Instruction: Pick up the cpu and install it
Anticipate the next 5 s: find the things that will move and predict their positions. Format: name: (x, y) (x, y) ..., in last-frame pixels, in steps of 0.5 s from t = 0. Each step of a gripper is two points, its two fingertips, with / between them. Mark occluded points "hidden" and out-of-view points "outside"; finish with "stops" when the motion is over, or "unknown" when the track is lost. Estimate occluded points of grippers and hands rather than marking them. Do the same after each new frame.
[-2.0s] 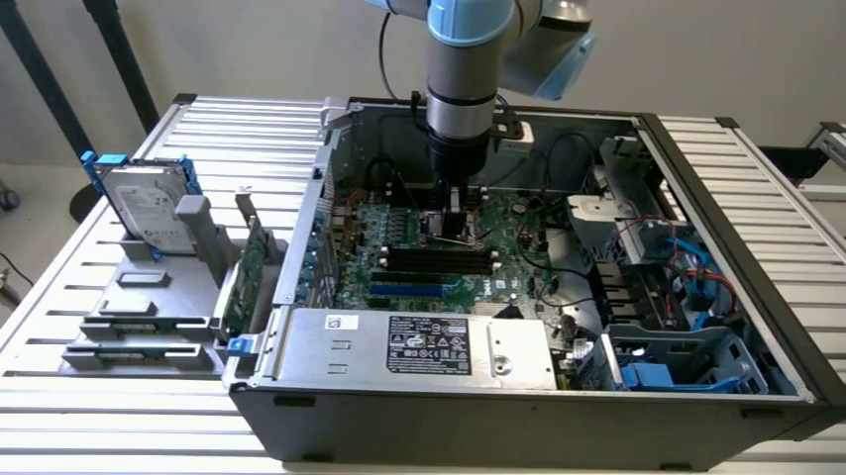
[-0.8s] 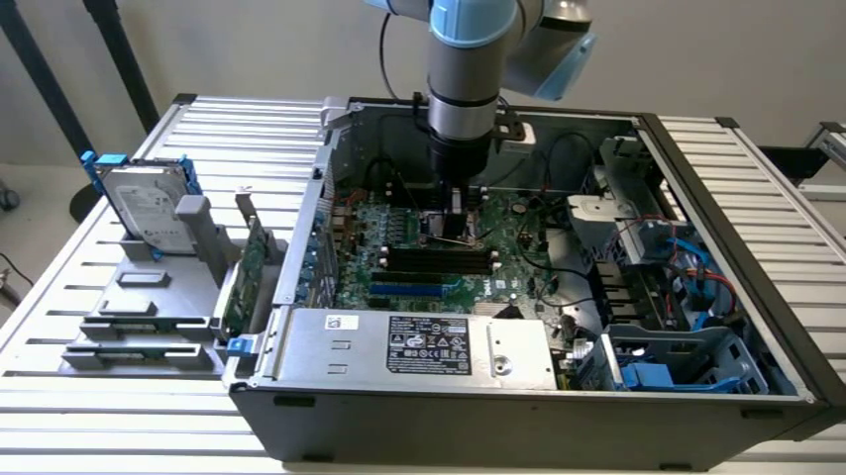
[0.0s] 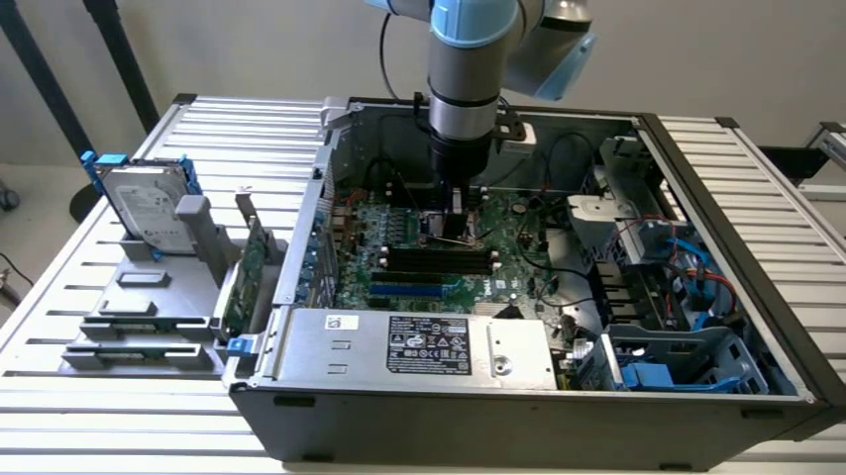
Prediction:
gripper: (452, 244)/(450, 222) (452, 245)/(451, 221) (452, 245)/(450, 219) (453, 239)/(451, 214) (451, 234)/(450, 208) (442, 229)/(441, 208) (429, 222)/(429, 212) (419, 216)/(419, 215) stops

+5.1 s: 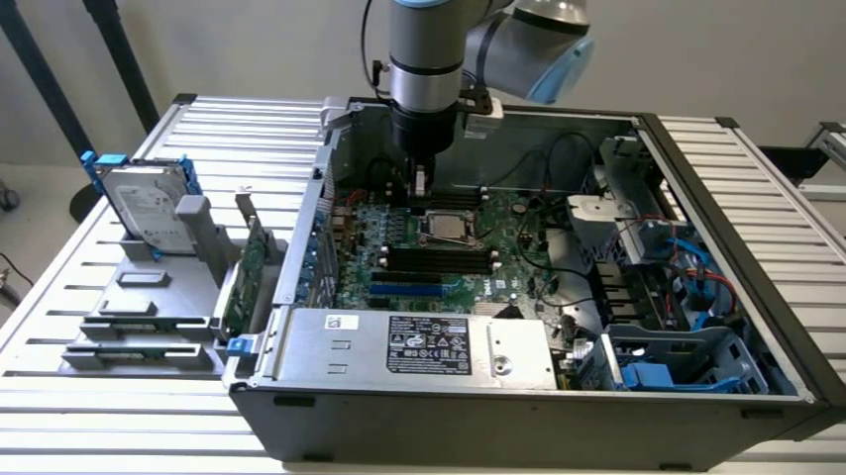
gripper: (419, 215)/(419, 215) (423, 216)/(423, 215) (439, 215)/(439, 215) (456, 210)/(456, 210) (473, 204)/(473, 203) (491, 197)/(491, 197) (509, 194)/(508, 194) (517, 195)/(517, 194) (518, 198)/(518, 198) (522, 201)/(522, 200) (520, 206)/(520, 206)

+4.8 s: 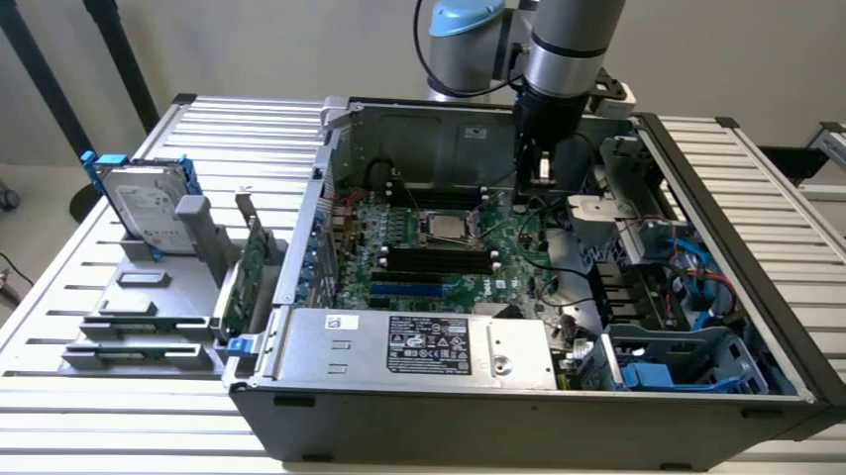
metal socket load plate: (492, 216) (492, 216) (490, 215) (485, 212) (478, 210) (471, 209) (465, 210) (460, 212) (455, 214) (451, 218) (450, 220)
gripper: (521, 204)/(521, 204) (520, 209)/(519, 208) (514, 209)/(514, 208) (505, 208)/(505, 208) (494, 206)/(494, 206) (483, 205)/(483, 205) (471, 205)/(471, 204) (457, 204)/(457, 203) (444, 206)/(444, 206) (435, 213)/(435, 213) (431, 218)/(431, 218)

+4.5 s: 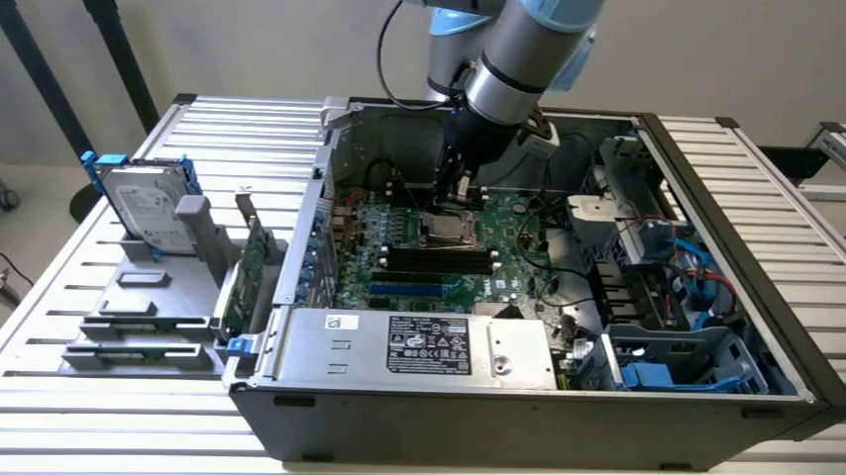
gripper: (435, 213)/(435, 213) (431, 218)/(431, 218) (426, 223)/(426, 222) (425, 225)/(425, 224) (424, 228)/(424, 227) (424, 230)/(424, 229) (423, 231)/(423, 230) (423, 225)/(423, 225) (415, 219)/(415, 219) (405, 214)/(405, 214) (395, 208)/(395, 207)

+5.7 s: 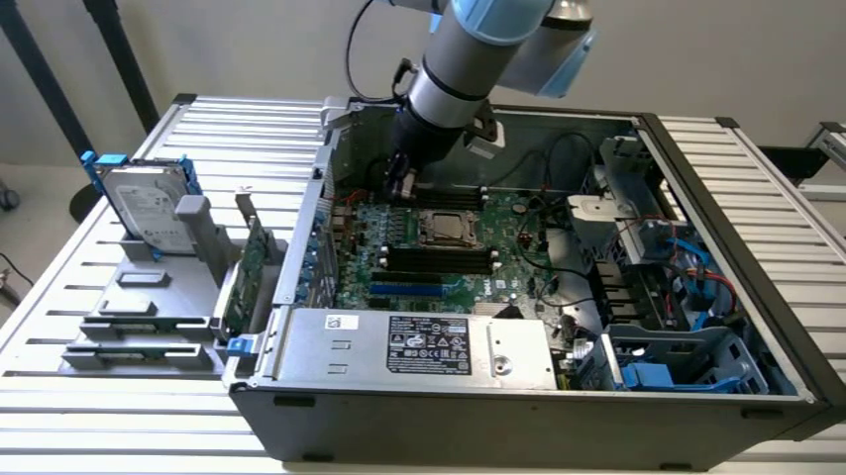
gripper: (387, 203)/(387, 202) (388, 201)/(388, 200) (390, 199)/(390, 198) (392, 197)/(392, 197) (392, 195)/(392, 195) (388, 192)/(388, 192) (384, 189)/(384, 189) (383, 187)/(383, 187) stops

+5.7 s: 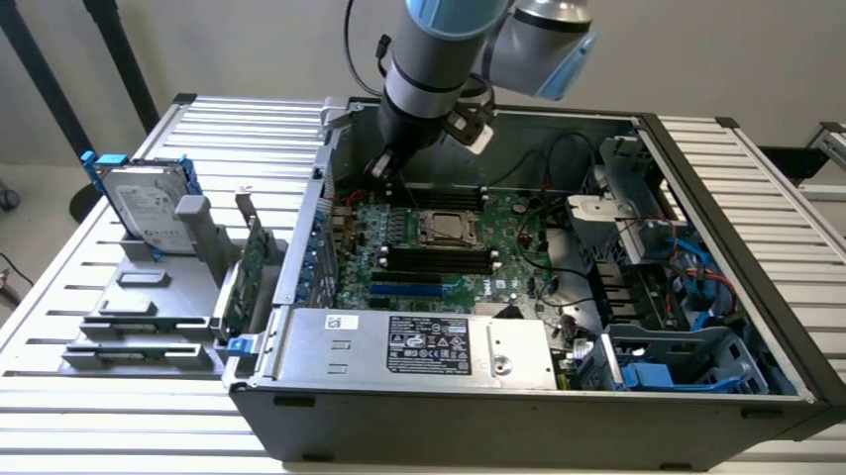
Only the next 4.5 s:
thin metal socket lever: (408, 193) (411, 192) (413, 191) (415, 190) (417, 190) (419, 190) (421, 190) (426, 192) (436, 198) (436, 198)
gripper: (392, 182)/(392, 181) (395, 179)/(396, 179) (400, 178)/(400, 178) (403, 176)/(403, 175) (407, 173)/(407, 173) (409, 174)/(409, 173) (412, 174)/(413, 174) (419, 174)/(419, 174) stops

